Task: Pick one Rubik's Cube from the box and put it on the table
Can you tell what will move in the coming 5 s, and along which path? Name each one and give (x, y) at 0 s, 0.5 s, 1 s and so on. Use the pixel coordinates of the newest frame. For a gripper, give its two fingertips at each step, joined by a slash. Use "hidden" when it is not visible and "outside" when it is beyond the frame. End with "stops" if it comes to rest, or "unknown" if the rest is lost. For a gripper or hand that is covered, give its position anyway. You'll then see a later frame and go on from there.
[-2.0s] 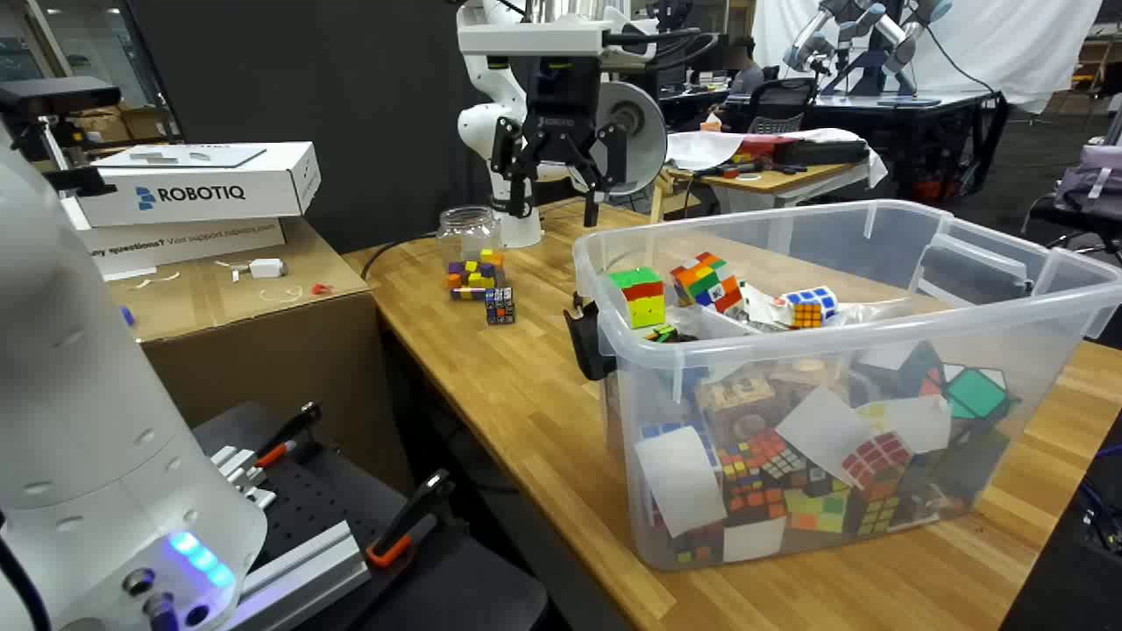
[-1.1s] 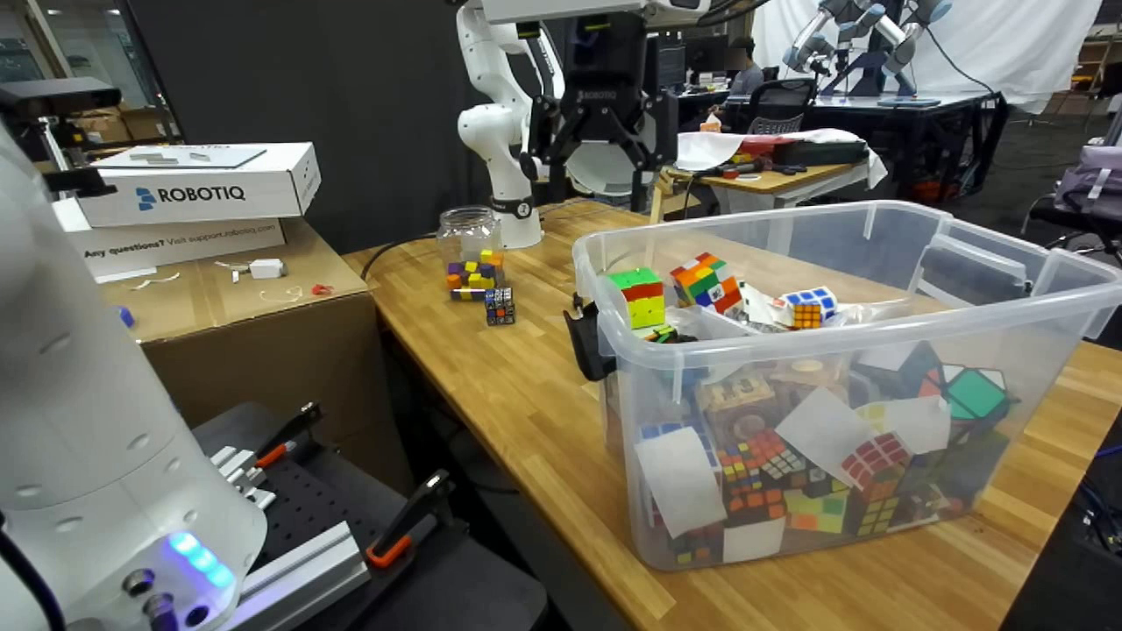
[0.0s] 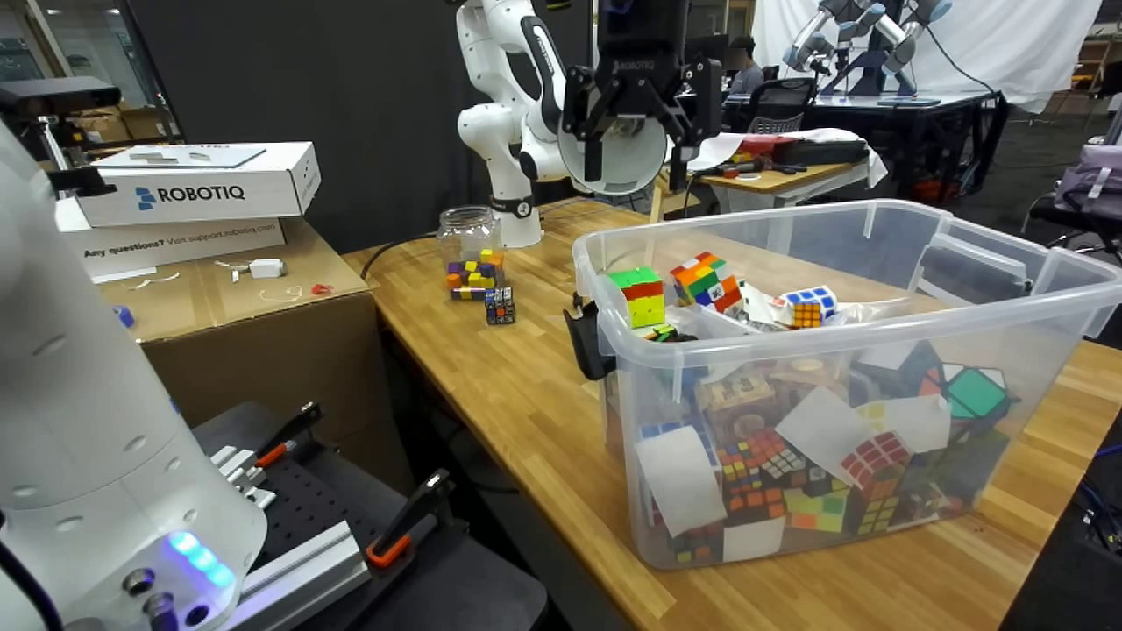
gripper: (676, 188)/(597, 182) (730, 173)/(644, 177) (787, 189)/(695, 190) (790, 188)/(698, 190) (799, 187)/(709, 186) (878, 179)/(779, 181) (884, 181)/(785, 183) (871, 186)/(776, 186) (855, 242)/(772, 242) (872, 252)/(787, 255) (871, 253)/(786, 255)

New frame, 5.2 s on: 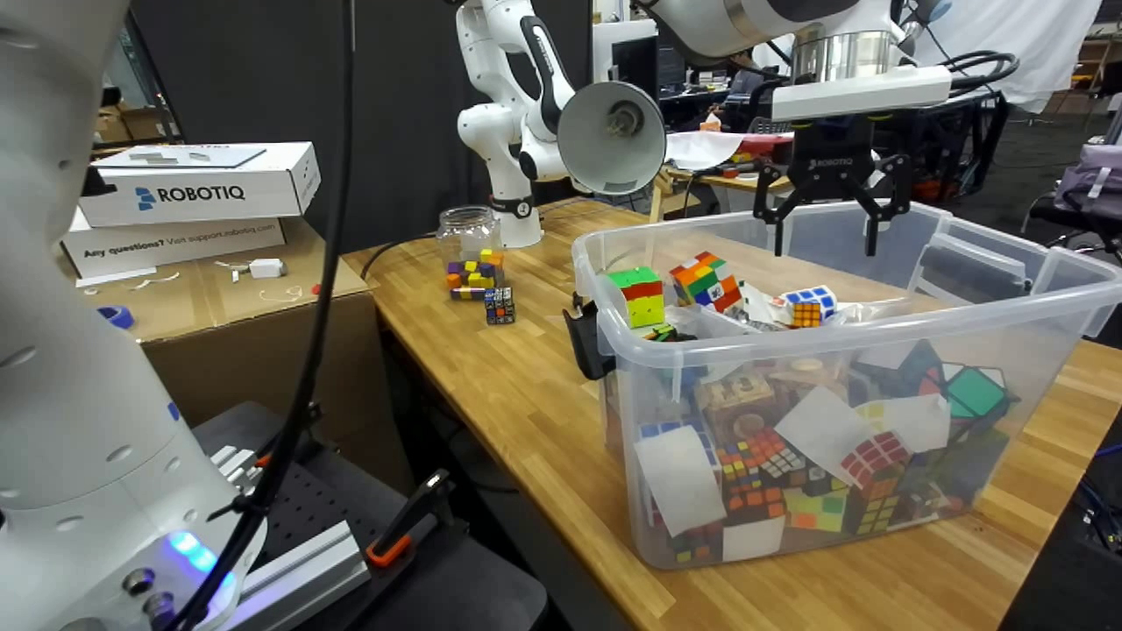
gripper: (867, 255)/(783, 257) (856, 270)/(778, 273) (855, 288)/(780, 292) (865, 304)/(789, 305) (862, 308)/(788, 308) (863, 307)/(789, 307) (865, 275)/(794, 280) (857, 284)/(788, 287) (851, 293)/(782, 295) (843, 294)/(776, 294) (840, 308)/(770, 303)

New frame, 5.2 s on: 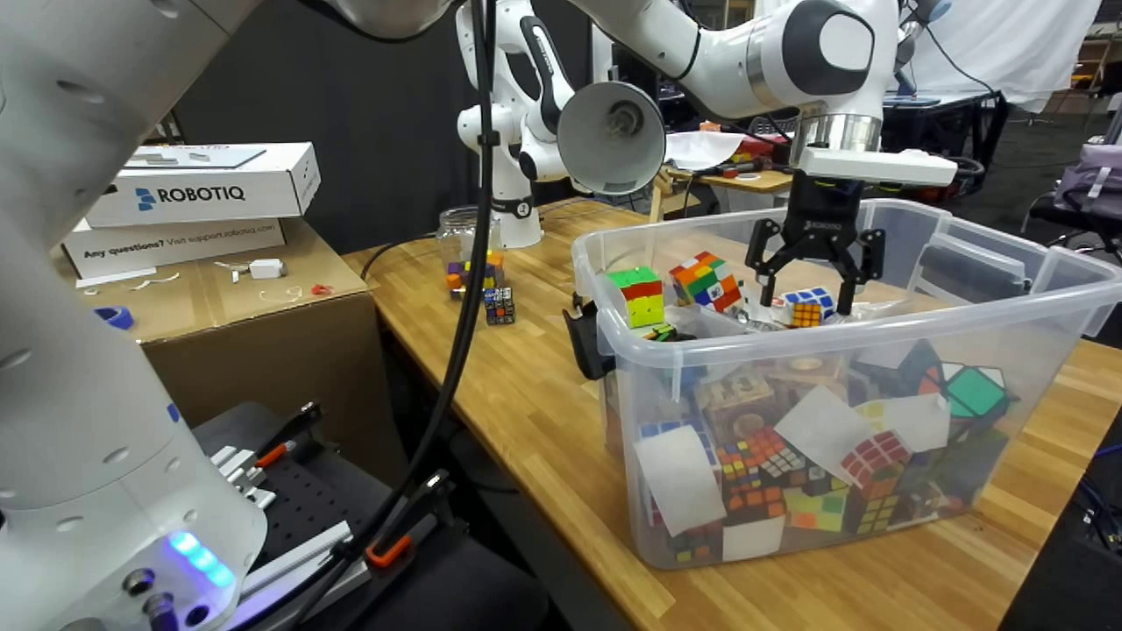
small blue and orange Rubik's Cube: (806, 315) (806, 315) (799, 312) (801, 311) (816, 290) (842, 235) (812, 199) (708, 207) (629, 212) (600, 215) (593, 225)
gripper: (840, 314)/(770, 308) (829, 311)/(762, 306) (815, 322)/(766, 318) (802, 327)/(777, 324) (830, 302)/(803, 300) (864, 241)/(834, 241) (845, 206)/(812, 208) (725, 228)/(697, 229) (642, 210)/(618, 214) (614, 219)/(591, 222) (588, 234)/(565, 235)

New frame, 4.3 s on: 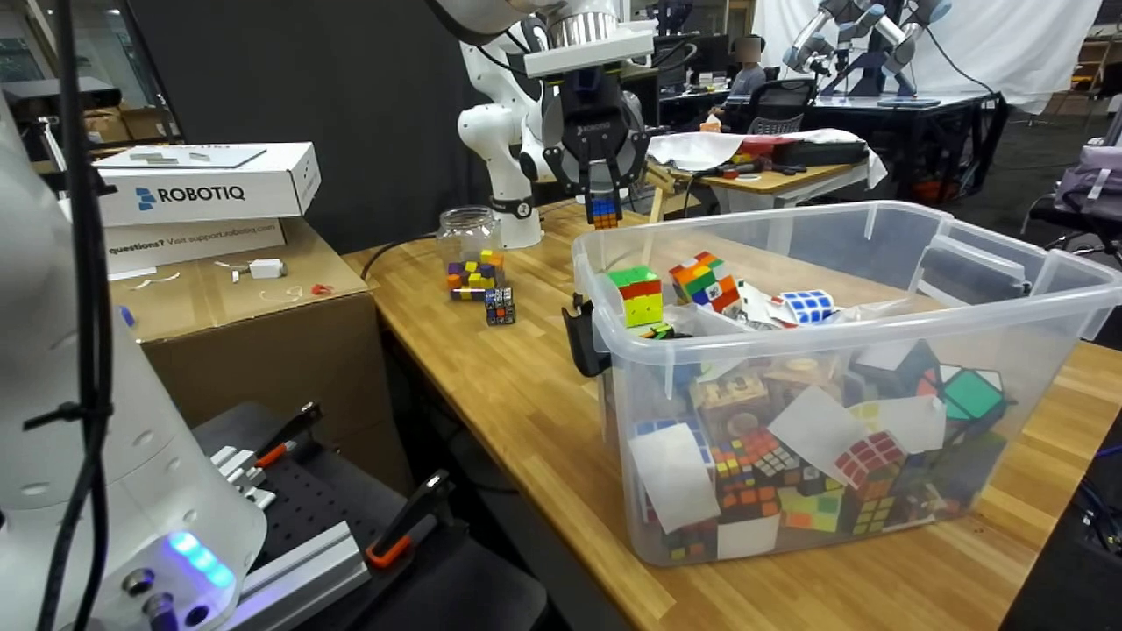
small blue and orange Rubik's Cube: (603, 212) (595, 222) (588, 231) (580, 240) (580, 242) (559, 253) (553, 260) (544, 289) (535, 321) (523, 331) (511, 342)
gripper: (619, 218)/(595, 222) (598, 227)/(575, 229) (581, 242)/(560, 242) (593, 245)/(573, 245) (591, 248)/(573, 247) (573, 260)/(555, 257) (565, 269)/(548, 266) (561, 282)/(544, 279) (545, 327)/(529, 322) (539, 331)/(523, 325) (536, 339)/(520, 333)

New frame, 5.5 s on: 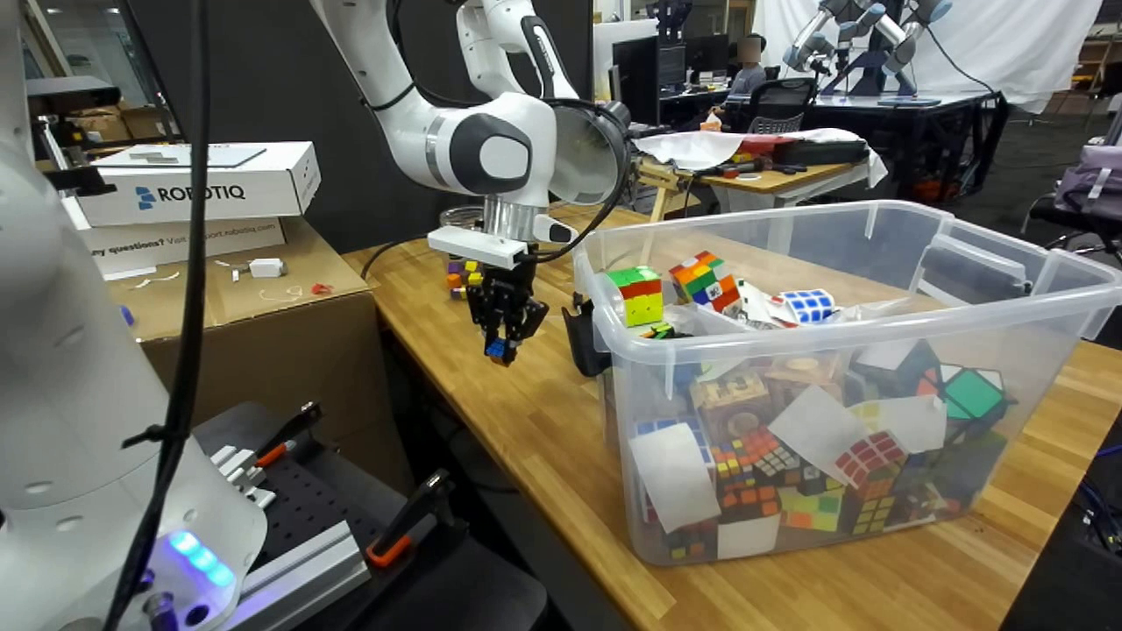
small blue and orange Rubik's Cube: (500, 352) (489, 355) (495, 361) (498, 368) (497, 377) (496, 386) stops
gripper: (509, 359)/(493, 353) (495, 362)/(478, 358) (504, 367)/(487, 364) (507, 370)/(490, 366) (505, 379)/(487, 375) (504, 391)/(487, 386) (523, 384)/(483, 374) (528, 354)/(479, 344) (498, 311)/(449, 299) (472, 258)/(428, 244) (441, 217)/(402, 203)

